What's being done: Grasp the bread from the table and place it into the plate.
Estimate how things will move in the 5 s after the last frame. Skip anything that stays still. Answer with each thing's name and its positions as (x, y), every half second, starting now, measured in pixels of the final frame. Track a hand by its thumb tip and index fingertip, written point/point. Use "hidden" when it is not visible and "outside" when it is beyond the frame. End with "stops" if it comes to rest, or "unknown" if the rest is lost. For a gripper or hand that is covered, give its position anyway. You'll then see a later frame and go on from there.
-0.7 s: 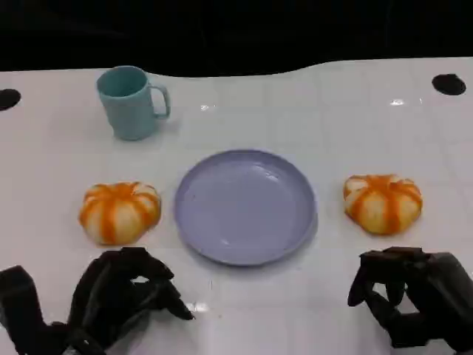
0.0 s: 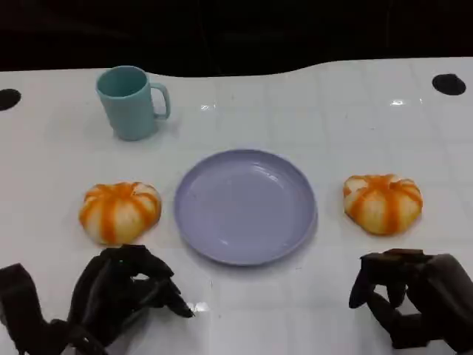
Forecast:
orange-striped bread roll: (383, 204) (383, 204) (383, 204) (383, 204) (383, 204) (383, 204) (384, 204) (385, 205) (381, 194) (340, 160) (289, 156)
right black robot hand: (367, 295)/(352, 307) (362, 274)/(342, 264) (369, 258)/(345, 221) (384, 245)/(354, 177) (385, 247)/(349, 173) (381, 242)/(345, 176) (377, 238)/(349, 185) (374, 234)/(355, 195) (370, 227)/(354, 189) (331, 195)/(316, 157) (284, 191)/(264, 154)

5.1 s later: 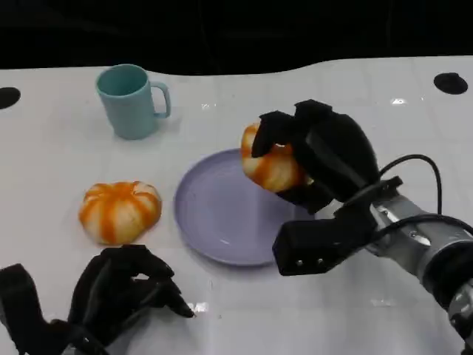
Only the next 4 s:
orange-striped bread roll: (278, 158) (265, 175) (250, 186) (246, 195) (243, 203) stops
right black robot hand: (275, 192)/(253, 155) (262, 209)/(239, 173) (255, 214)/(222, 162) (262, 224)/(234, 159) (270, 233)/(245, 157) (305, 256)/(286, 213) (336, 289)/(327, 273) (351, 316)/(348, 307) (355, 318)/(350, 313)

